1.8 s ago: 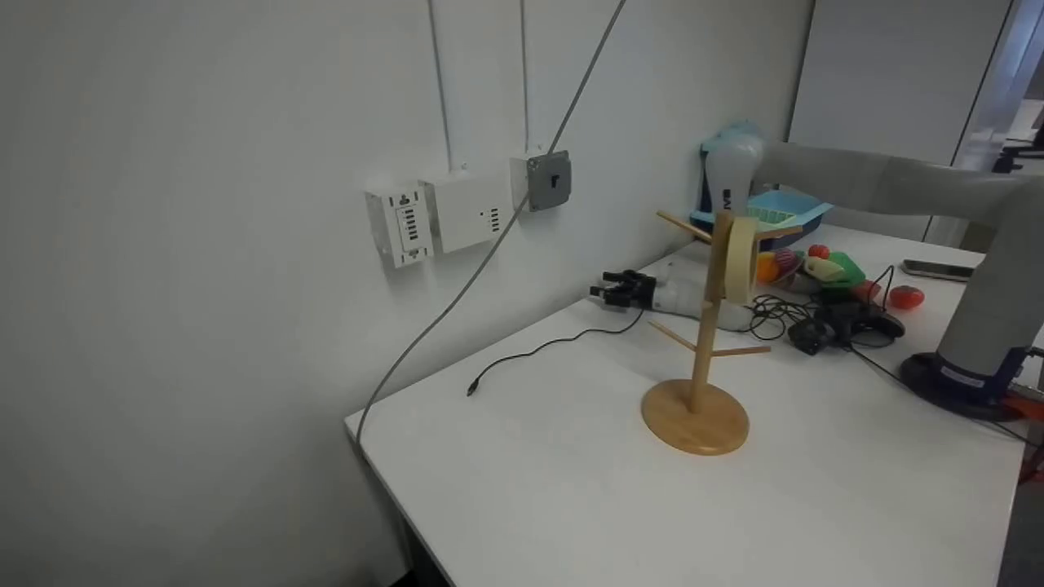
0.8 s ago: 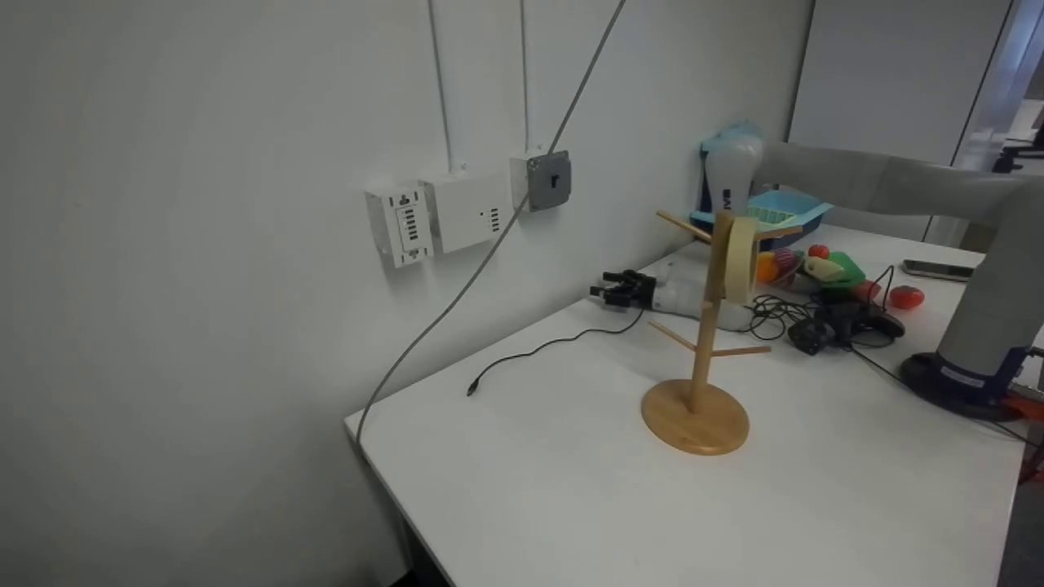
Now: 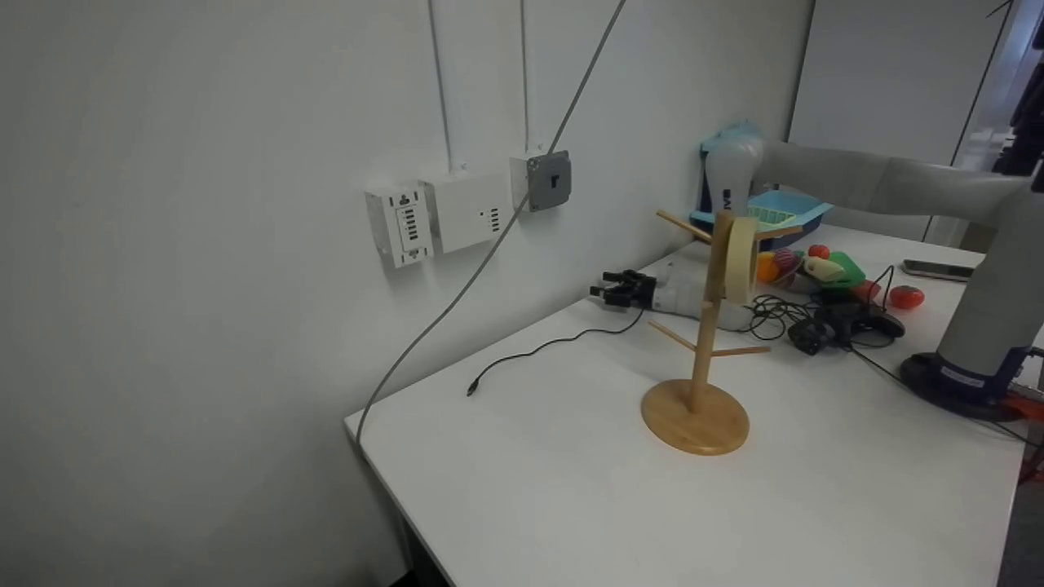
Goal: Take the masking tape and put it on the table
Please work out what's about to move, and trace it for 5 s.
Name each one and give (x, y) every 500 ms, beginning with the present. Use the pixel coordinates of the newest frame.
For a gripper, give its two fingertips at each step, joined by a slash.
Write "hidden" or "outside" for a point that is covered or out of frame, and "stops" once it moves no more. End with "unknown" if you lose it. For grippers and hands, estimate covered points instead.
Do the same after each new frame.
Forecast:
gripper: (1019, 174)/outside (981, 200)/(1000, 218) (963, 187)/(964, 200) (962, 190)/(963, 204) (950, 206)/(911, 212) (903, 203)/(840, 197) (875, 197)/(807, 188) (876, 200)/(806, 190) (879, 202)/(801, 188) stops

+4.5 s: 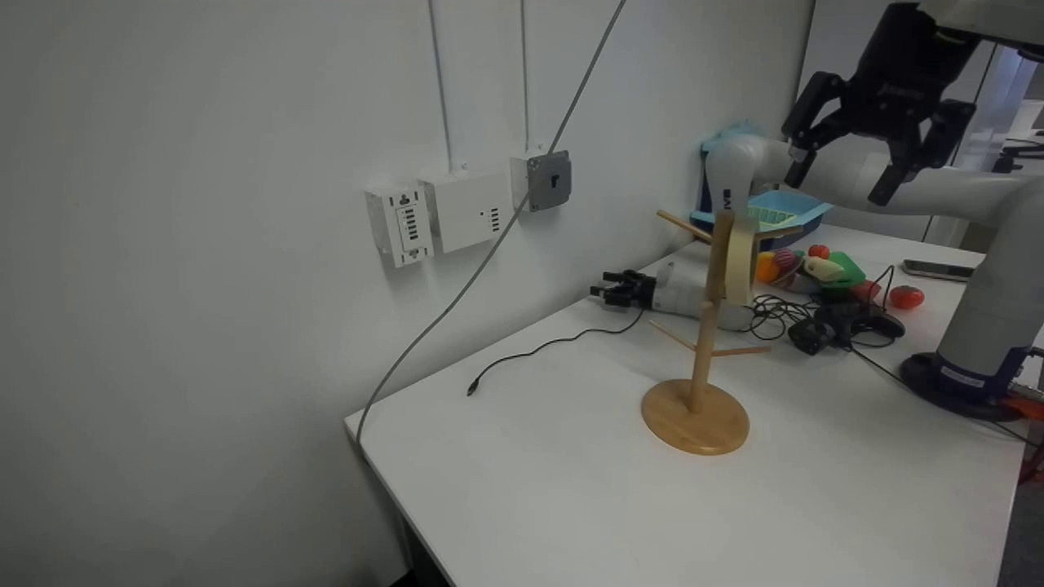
gripper: (875, 201)/(797, 187) (875, 202)/(797, 188) (875, 204)/(796, 190) (882, 210)/(803, 198) (937, 266)/(856, 261) (996, 288)/(915, 287) (912, 288)/(830, 275) (843, 275)/(764, 254) (830, 248)/(750, 229) (819, 251)/(741, 234) (819, 254)/(741, 238)

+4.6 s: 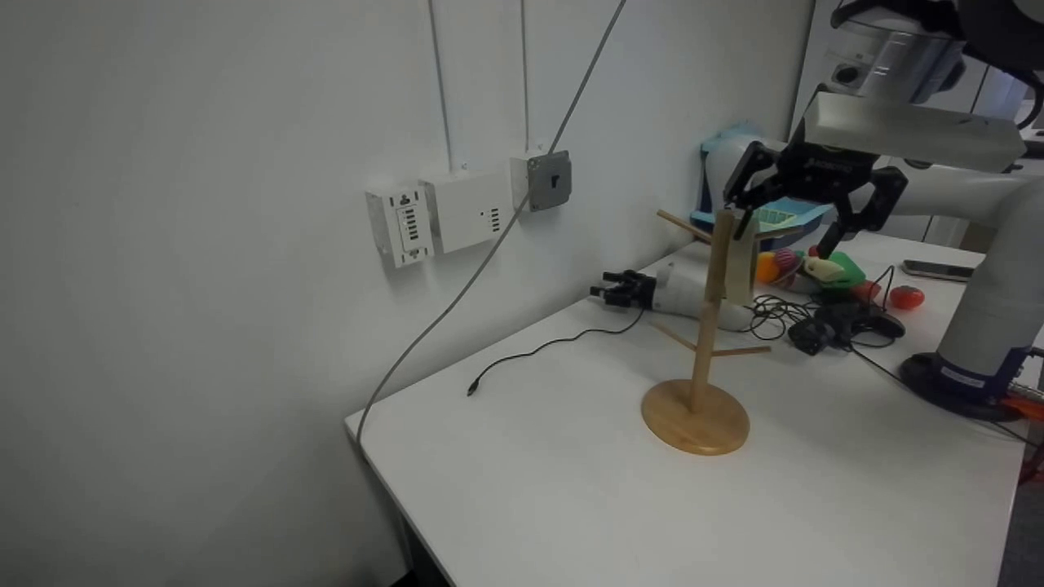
beige masking tape roll: (739, 259) (739, 259) (739, 259) (740, 259) (748, 260) (755, 261) (754, 256) (750, 251) (754, 241) (768, 232) (806, 224)
gripper: (819, 252)/(741, 236) (819, 254)/(741, 238) (807, 257)/(730, 242) (786, 251)/(713, 233) (792, 252)/(720, 236) (777, 260)/(733, 251) (765, 260)/(740, 255) (760, 256)/(735, 250) (761, 240)/(736, 234) (779, 236)/(753, 232) (817, 222)/(790, 220)

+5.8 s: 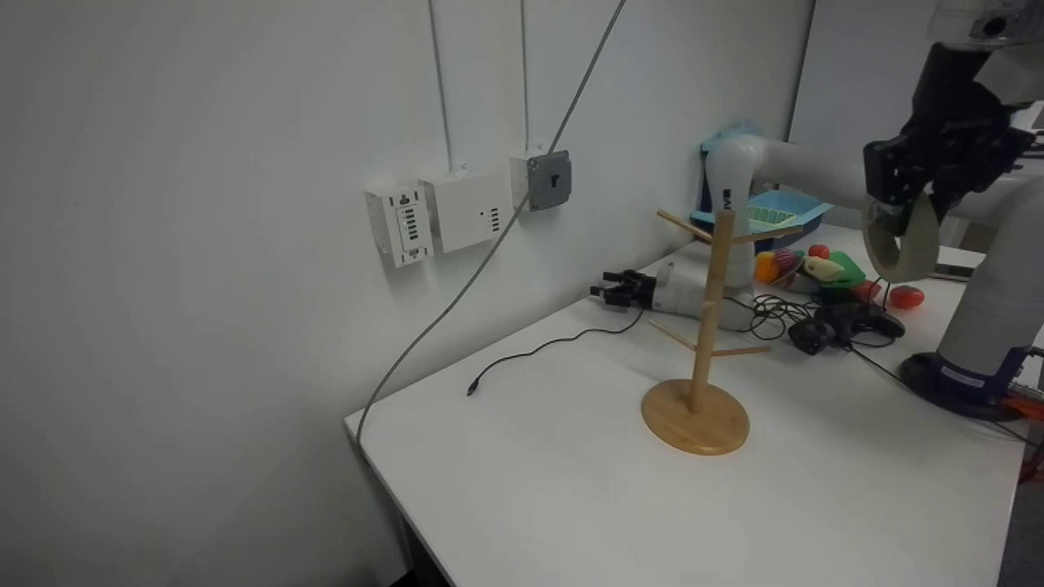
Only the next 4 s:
beige masking tape roll: (902, 233) (971, 271) (1000, 484) hidden hidden hidden hidden hidden hidden
gripper: (923, 227)/(894, 230) (1002, 262)/(973, 269) (1022, 324)/(998, 334) (990, 344)/(969, 353) (969, 325)/(948, 333) (942, 282)/(923, 287) (927, 243)/(906, 245) (943, 213)/(898, 217) (941, 209)/(895, 213)

